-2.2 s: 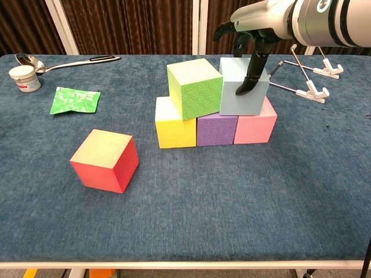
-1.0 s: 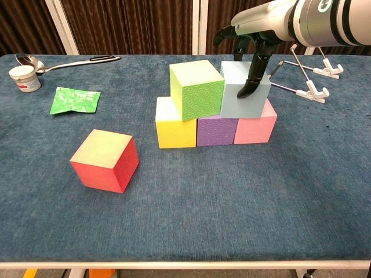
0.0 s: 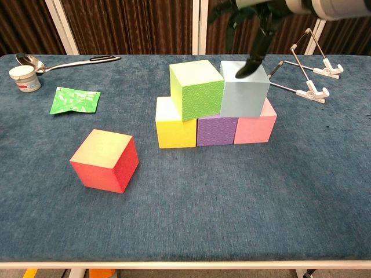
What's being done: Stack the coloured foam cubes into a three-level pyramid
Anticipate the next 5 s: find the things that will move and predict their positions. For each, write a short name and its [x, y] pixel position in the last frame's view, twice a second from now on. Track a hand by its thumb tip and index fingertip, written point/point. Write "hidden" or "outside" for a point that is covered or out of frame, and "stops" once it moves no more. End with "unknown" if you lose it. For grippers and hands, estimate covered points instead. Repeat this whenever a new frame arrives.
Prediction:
green foam cube: [197, 89] [197, 89] [197, 89] [188, 79] [190, 74] [193, 80] [195, 86] [197, 89] stops
right robot hand: [237, 76]/[229, 50] [211, 79]/[191, 41] [195, 89]/[183, 61] [185, 78]/[179, 52] [185, 74]/[183, 47] [186, 80]/[186, 54] [189, 86]/[189, 59] [190, 89]/[190, 63] stops

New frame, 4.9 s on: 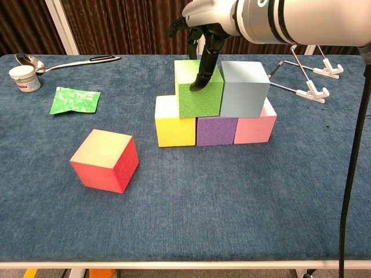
light blue foam cube: [243, 89] [243, 89] [244, 89] [245, 90] [243, 89] [243, 89] [243, 89] [243, 89] [243, 89] [243, 80] [239, 82]
right robot hand: [191, 89]/[193, 63] [191, 89]/[194, 63] [192, 92]/[195, 65] [193, 93]/[195, 65] [196, 96]/[187, 46] [210, 71]/[197, 13] [254, 86]/[242, 29] [263, 96]/[248, 53] [261, 94]/[252, 64] [262, 83]/[254, 53] [259, 83]/[245, 53]

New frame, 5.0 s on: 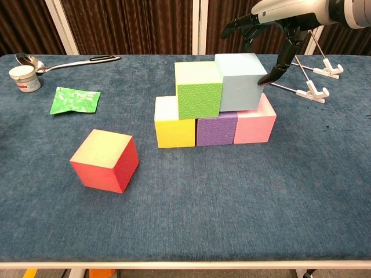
red foam cube: [106, 160] [106, 160] [106, 160] [106, 160] [106, 160] [106, 160] [106, 160] [106, 160] [103, 158] [62, 74] [79, 14]
left robot hand: outside outside outside outside outside outside [54, 171]/[94, 106] [75, 180]/[112, 122] [88, 169]/[103, 131] [46, 81]/[62, 47] outside
right robot hand: [259, 83]/[245, 53] [260, 87]/[246, 58] [260, 90]/[246, 63] [261, 92]/[244, 63] [265, 85]/[236, 42] [286, 38]/[271, 0] [314, 3]/[303, 0] [319, 14]/[312, 0] [328, 13]/[319, 0] outside outside

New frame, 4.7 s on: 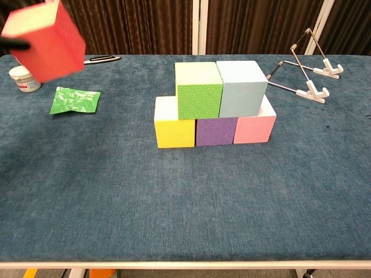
red foam cube: [46, 41] [111, 7] [195, 14] [205, 20] [213, 34] [222, 45] [224, 48] [226, 46] [225, 47] [221, 46] [224, 49]
left robot hand: [29, 45]/[46, 13] outside outside [202, 10]/[201, 1] [210, 28]/[205, 10] [220, 43]/[209, 20] [223, 46]/[210, 24] [224, 45]/[212, 22] [222, 45]/[212, 21] [219, 44]/[209, 22] [221, 47]/[211, 24]

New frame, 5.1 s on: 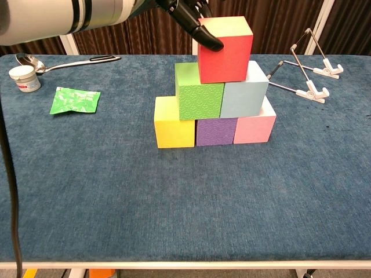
left robot hand: [222, 47]/[211, 24] [220, 49]/[209, 25] [221, 48]/[211, 23] [211, 43]/[208, 14] [146, 41]/[139, 5] [61, 45]/[42, 1] outside outside outside outside outside
right robot hand: outside outside outside outside outside [278, 22]/[261, 1] [239, 42]/[223, 10] [233, 42]/[226, 19] [232, 35]/[226, 15] [233, 34]/[224, 13] [240, 37]/[226, 15]

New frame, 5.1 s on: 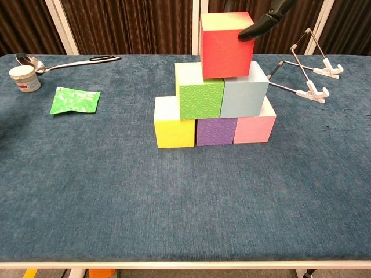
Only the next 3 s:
red foam cube: [227, 45] [221, 49] [219, 50] stops
right robot hand: [239, 37]/[225, 16] [233, 42]/[220, 20] [231, 44]/[218, 22] [233, 47]/[214, 20] [250, 41]/[227, 11] [275, 30]/[255, 0] outside

